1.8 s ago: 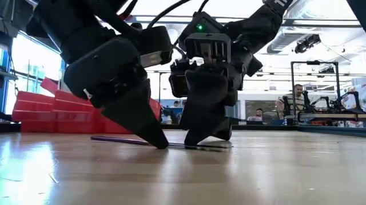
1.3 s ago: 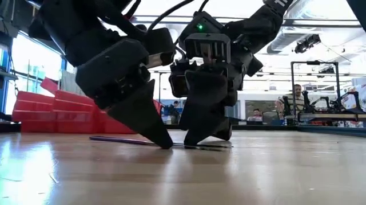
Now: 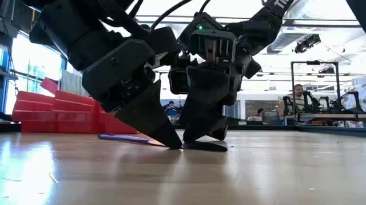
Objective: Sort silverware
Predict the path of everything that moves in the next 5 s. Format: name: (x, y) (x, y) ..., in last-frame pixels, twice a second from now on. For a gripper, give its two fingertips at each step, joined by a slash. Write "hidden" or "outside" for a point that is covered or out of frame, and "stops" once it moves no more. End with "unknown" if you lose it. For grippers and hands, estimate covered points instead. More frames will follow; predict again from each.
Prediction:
iridescent table knife: (162, 143) (158, 142) (157, 143) (170, 141) (154, 144) (126, 145) (121, 144) (117, 143) (96, 144) (92, 147) (91, 147)
left gripper: (177, 147)/(171, 143) (177, 148)/(171, 143) (177, 148)/(171, 143) (176, 149)/(170, 144) (176, 149)/(170, 144) (176, 149)/(170, 144) (174, 149)/(168, 144) (171, 149)/(166, 144) (170, 149)/(165, 145) (166, 150)/(161, 145) (143, 152)/(140, 145)
right gripper: (187, 142)/(221, 140) (184, 140)/(218, 140) (185, 144)/(217, 140) (184, 135)/(213, 141) (182, 146)/(219, 140) (171, 141)/(211, 138) (169, 141)/(208, 139) (168, 141)/(206, 140) (161, 138)/(199, 140) (162, 128)/(201, 141) (167, 132)/(202, 139)

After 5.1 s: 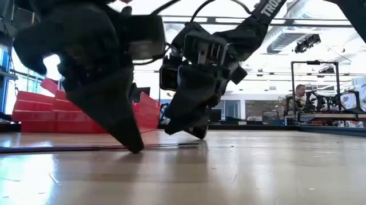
iridescent table knife: (90, 147) (98, 146) (106, 145) (113, 144) (119, 143) (112, 142) (97, 142) (81, 141) (83, 141) (73, 108) (122, 76)
left gripper: (138, 152)/(135, 145) (137, 151)/(134, 145) (138, 150)/(135, 145) (142, 150)/(139, 144) (147, 150)/(143, 144) (119, 146)/(120, 141) (69, 140)/(80, 136) (18, 134)/(39, 131) (14, 150)/(24, 145) (35, 114)/(42, 111) (113, 82)/(117, 80)
right gripper: (169, 133)/(202, 138) (178, 139)/(209, 139) (185, 143)/(214, 140) (181, 145)/(211, 140) (178, 146)/(207, 140) (167, 147)/(191, 141) (152, 148)/(168, 143) (137, 149)/(144, 144) (138, 149)/(145, 144) (203, 106)/(206, 105) (193, 114)/(199, 118)

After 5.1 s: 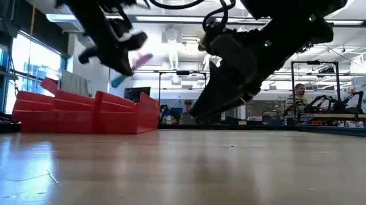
iridescent table knife: (132, 70) (133, 102) hidden hidden hidden hidden hidden hidden hidden hidden hidden
left gripper: (128, 75)/(132, 73) (133, 102)/(137, 101) (134, 102)/(138, 100) (113, 39)/(117, 32) (78, 44)/(79, 37) (95, 55)/(95, 49) (100, 60)/(100, 56) (100, 57)/(99, 52) (99, 55)/(98, 50) (97, 54)/(96, 48) (97, 54)/(96, 47)
right gripper: (192, 115)/(198, 120) (195, 116)/(202, 120) (198, 118)/(205, 121) (243, 79)/(249, 81) (289, 78)/(290, 86) (274, 64)/(273, 74) (269, 70)/(268, 78) (274, 76)/(273, 84) (285, 42)/(280, 54) (283, 44)/(279, 56) (281, 49)/(278, 57)

